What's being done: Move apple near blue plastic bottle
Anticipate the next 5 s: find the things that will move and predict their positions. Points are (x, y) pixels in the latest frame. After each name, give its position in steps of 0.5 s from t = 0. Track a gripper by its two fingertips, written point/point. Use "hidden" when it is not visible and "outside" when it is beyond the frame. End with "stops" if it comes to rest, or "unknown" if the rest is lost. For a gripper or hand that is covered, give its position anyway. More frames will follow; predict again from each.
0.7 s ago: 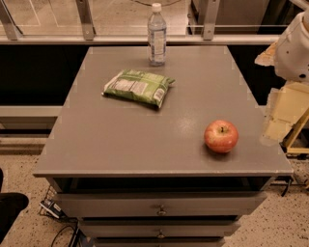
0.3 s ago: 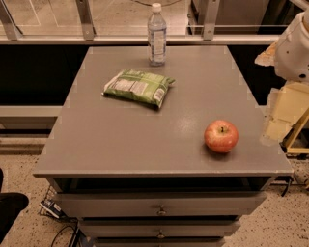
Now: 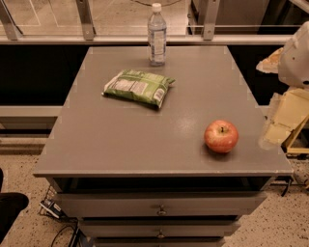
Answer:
red apple: (221, 137) (221, 137) (221, 137) (221, 137) (221, 137) (221, 135) (219, 132) (218, 130) (218, 129) (218, 128) (213, 110)
robot gripper with yellow fingers: (264, 145)/(258, 68) (260, 151)/(264, 82) (251, 156)/(261, 91) (239, 160)/(253, 95) (229, 163)/(246, 100) (220, 162)/(237, 105) (211, 153)/(224, 111) (205, 145)/(216, 115) (204, 144)/(215, 115) (204, 143)/(215, 114) (201, 124)/(212, 97)

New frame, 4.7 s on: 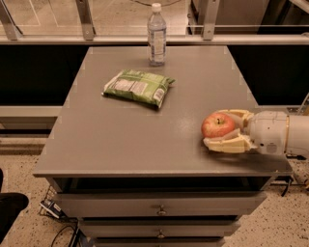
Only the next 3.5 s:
red apple: (218, 127) (211, 102) (203, 77) (194, 59) (190, 53) (190, 47) (188, 48) (186, 49)
robot gripper with yellow fingers: (205, 142)/(216, 113) (199, 115)/(209, 89) (192, 89)/(203, 65) (184, 70)/(196, 48) (181, 63)/(192, 42) (180, 57)/(191, 37) (178, 58)/(189, 38) (177, 59)/(188, 39)

